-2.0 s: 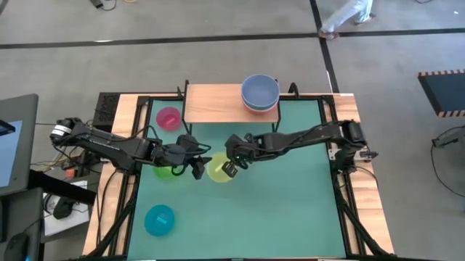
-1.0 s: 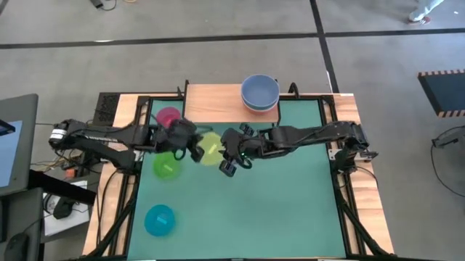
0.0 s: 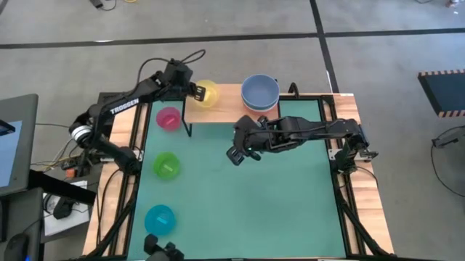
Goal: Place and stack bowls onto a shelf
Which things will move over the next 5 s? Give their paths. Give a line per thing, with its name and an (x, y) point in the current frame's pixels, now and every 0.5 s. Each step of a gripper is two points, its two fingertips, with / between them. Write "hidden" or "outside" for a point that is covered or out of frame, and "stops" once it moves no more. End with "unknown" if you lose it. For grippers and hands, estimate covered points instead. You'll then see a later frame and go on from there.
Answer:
robot's left gripper: (197, 87)/(197, 87) (183, 69)/(189, 73) (163, 85)/(169, 86) (163, 102)/(169, 103) (168, 92)/(173, 94) (175, 117)/(177, 121) (169, 130)/(171, 134) (168, 144)/(169, 148) (163, 152)/(164, 156) (161, 166)/(164, 169) (162, 151)/(165, 154)
robot's right gripper: (233, 141)/(238, 136) (236, 138)/(241, 134) (238, 138)/(244, 133) (239, 135)/(244, 131) (235, 130)/(240, 125) (218, 142)/(221, 137) (208, 172)/(211, 167) (187, 185)/(190, 180) (188, 190)/(191, 187) (185, 186)/(191, 182) (184, 170)/(190, 168)

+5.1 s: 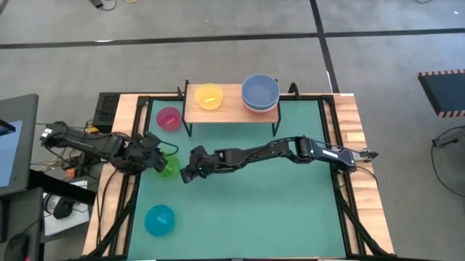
green bowl: (166, 166) (166, 166) (166, 164) (176, 161) (183, 159) (183, 161) (193, 135) (206, 101) (211, 90) (211, 93) (211, 96)
robot's left gripper: (161, 150)/(164, 153) (158, 149)/(162, 152) (159, 151)/(162, 154) (169, 156)/(169, 156) (175, 148)/(175, 148) (178, 149)/(178, 149) (173, 128)/(175, 132) (168, 108)/(173, 113) (175, 101)/(181, 105) (183, 103)/(188, 106) (171, 107)/(177, 109)
robot's right gripper: (184, 171)/(190, 168) (179, 156)/(185, 154) (182, 163)/(188, 160) (190, 162)/(196, 160) (192, 158)/(197, 155) (195, 158)/(198, 156) (206, 125)/(206, 125) (220, 81)/(220, 81) (219, 84)/(219, 84) (217, 82)/(221, 77) (223, 68)/(230, 61)

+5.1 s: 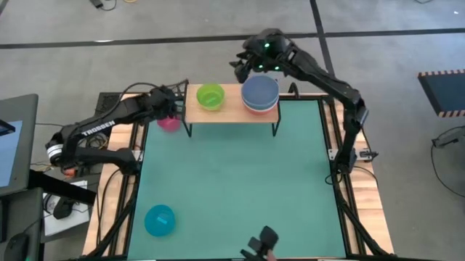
magenta bowl: (169, 119) (169, 119) (168, 119) (168, 119) (167, 119) (167, 124) (172, 117) (180, 101) (189, 86) (209, 85) (216, 86)
robot's left gripper: (169, 106)/(175, 108) (160, 104)/(166, 103) (160, 109)/(166, 108) (160, 114)/(166, 113) (153, 125)/(159, 125) (155, 127)/(161, 126) (161, 129)/(163, 129) (153, 104)/(153, 104) (173, 74)/(173, 74) (195, 74)/(195, 74) (203, 79)/(204, 80)
robot's right gripper: (228, 65)/(235, 58) (237, 65)/(244, 58) (239, 65)/(246, 58) (243, 64)/(249, 57) (245, 62)/(251, 54) (247, 61)/(253, 53) (247, 61)/(253, 53) (246, 64)/(250, 58) (223, 78)/(225, 71) (214, 84)/(216, 74) (224, 75)/(225, 74)

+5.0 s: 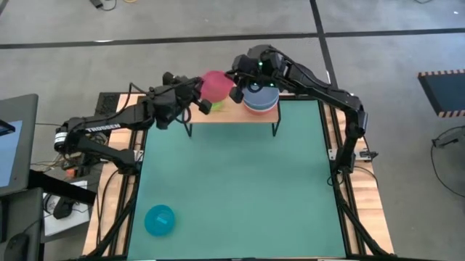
magenta bowl: (216, 86) (211, 93) (212, 96) stops
teal blue bowl: (159, 220) (159, 220) (159, 220) (159, 220) (159, 220) (159, 220) (160, 222) (161, 224) (161, 223) (177, 200) (194, 139)
robot's left gripper: (203, 79)/(204, 80) (194, 86)/(201, 91) (191, 88)/(198, 93) (190, 91)/(197, 96) (178, 160)/(182, 166) (164, 195)/(165, 203) (161, 200)/(162, 207) (161, 207)/(161, 211) (161, 208)/(161, 212) (174, 195)/(174, 195) (186, 127)/(186, 127)
robot's right gripper: (224, 75)/(225, 74) (218, 82)/(218, 82) (217, 83)/(218, 82) (215, 84)/(220, 77) (220, 77)/(225, 70) (235, 97)/(243, 89) (230, 130)/(239, 121) (228, 136)/(237, 128) (224, 132)/(234, 124) (224, 129)/(233, 122) (217, 124)/(224, 117)

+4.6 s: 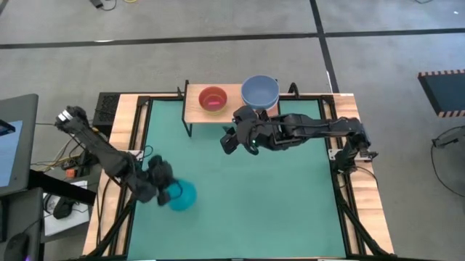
teal blue bowl: (181, 195) (198, 125) (206, 106) (214, 96) stops
robot's left gripper: (178, 183)/(178, 183) (188, 116)/(188, 116) (199, 88)/(199, 88) (206, 86)/(206, 87) (198, 75)/(203, 79) (196, 88)/(200, 91) (196, 92)/(198, 95) (192, 124)/(191, 129) (195, 121)/(194, 126) (198, 134)/(198, 139) (199, 143)/(198, 147)
robot's right gripper: (224, 126)/(233, 120) (217, 118)/(224, 111) (233, 76)/(241, 69) (238, 83)/(246, 76) (235, 90)/(243, 84) (231, 107)/(240, 101) (233, 131)/(241, 122) (220, 142)/(220, 138) (210, 133)/(209, 131) (206, 138)/(206, 136) (207, 143)/(207, 141)

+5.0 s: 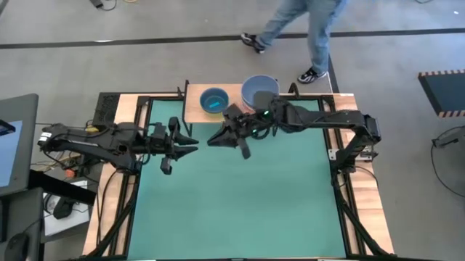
robot's left gripper: (199, 143)/(198, 147) (199, 146)/(199, 150) (210, 151)/(209, 156) (209, 154)/(209, 159) (199, 158)/(199, 159) (186, 159)/(186, 159) (185, 158)/(185, 158) (186, 151)/(186, 151) (181, 151)/(181, 151) (181, 160)/(181, 160) (183, 158)/(183, 158)
robot's right gripper: (207, 143)/(207, 141) (248, 122)/(247, 120) (279, 122)/(279, 121) (286, 133)/(286, 133) (293, 141)/(293, 141) (298, 149)/(298, 149) (299, 151)/(299, 151) (294, 152)/(294, 152) (294, 152)/(294, 152) (293, 154)/(293, 153) (291, 156)/(290, 155)

